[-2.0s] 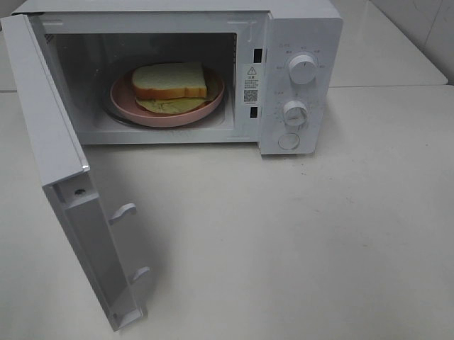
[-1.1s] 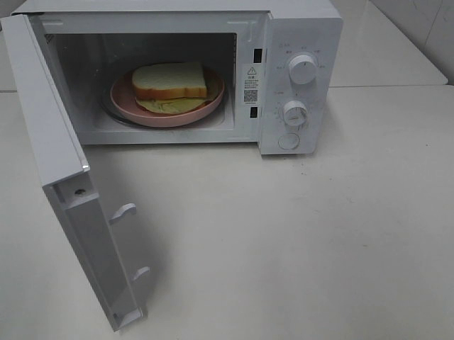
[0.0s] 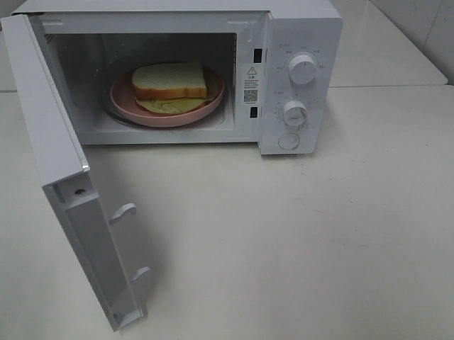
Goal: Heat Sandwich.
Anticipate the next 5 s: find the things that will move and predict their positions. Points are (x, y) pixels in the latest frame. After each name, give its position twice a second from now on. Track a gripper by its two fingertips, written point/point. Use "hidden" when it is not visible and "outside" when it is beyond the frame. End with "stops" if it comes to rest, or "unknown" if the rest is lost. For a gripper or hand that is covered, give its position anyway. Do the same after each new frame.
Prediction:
white microwave door: (67, 161) (67, 161) (67, 161) (67, 161) (67, 161) (67, 161) (67, 161) (67, 161) (67, 161) (133, 125) (149, 96)
left gripper: outside outside outside outside outside outside outside outside (26, 113)/(28, 120) (82, 101)/(86, 108) (136, 79)/(140, 86)

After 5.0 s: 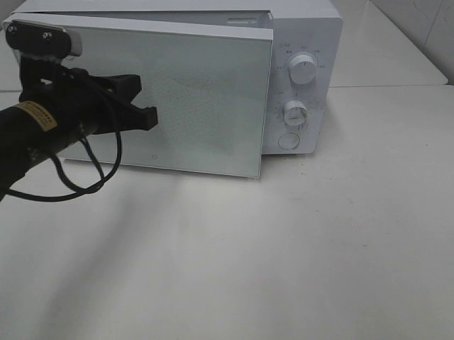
white microwave door: (149, 96) (148, 92) (148, 89) stops
left gripper: (136, 79)/(140, 86) (180, 67)/(184, 74) (207, 62)/(211, 68) (224, 62)/(228, 68) (241, 62)/(245, 67) (253, 69)/(258, 74) (258, 93)/(263, 99) (258, 119)/(267, 126) (218, 152)/(228, 161) (121, 156)/(126, 166) (27, 113)/(33, 118)

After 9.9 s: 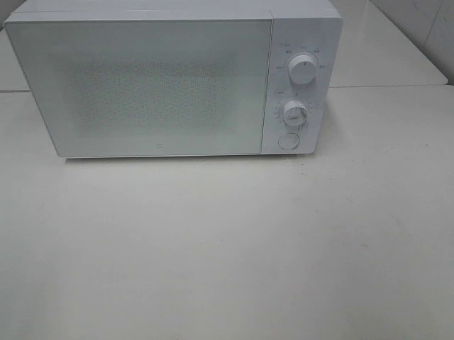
right gripper: outside outside outside outside (426, 84)/(453, 75) (396, 98)/(432, 94) (359, 117)/(407, 117) (315, 128)/(370, 129) (291, 132)/(348, 133) (285, 126)/(337, 126) (276, 114)/(324, 114)

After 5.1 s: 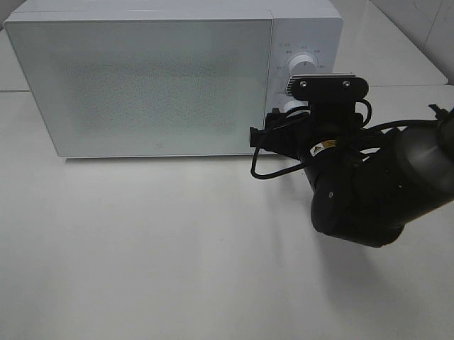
right gripper: (275, 112)/(321, 112) (265, 108)/(312, 108) (267, 111)/(314, 111) (275, 113)/(311, 113) (283, 113)/(307, 113) (285, 111)/(306, 116) (288, 105)/(303, 121) (293, 103)/(298, 124) (300, 102)/(291, 124) stops

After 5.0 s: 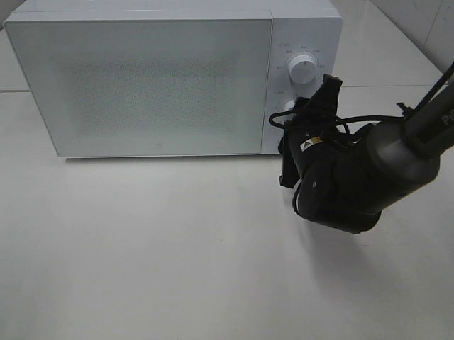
right gripper: (301, 101)/(289, 125) (299, 86)/(282, 136) (289, 94)/(285, 147) (288, 127)/(284, 167) (287, 161)/(283, 186) (346, 202)/(350, 224) (419, 245)/(436, 268) outside outside outside outside

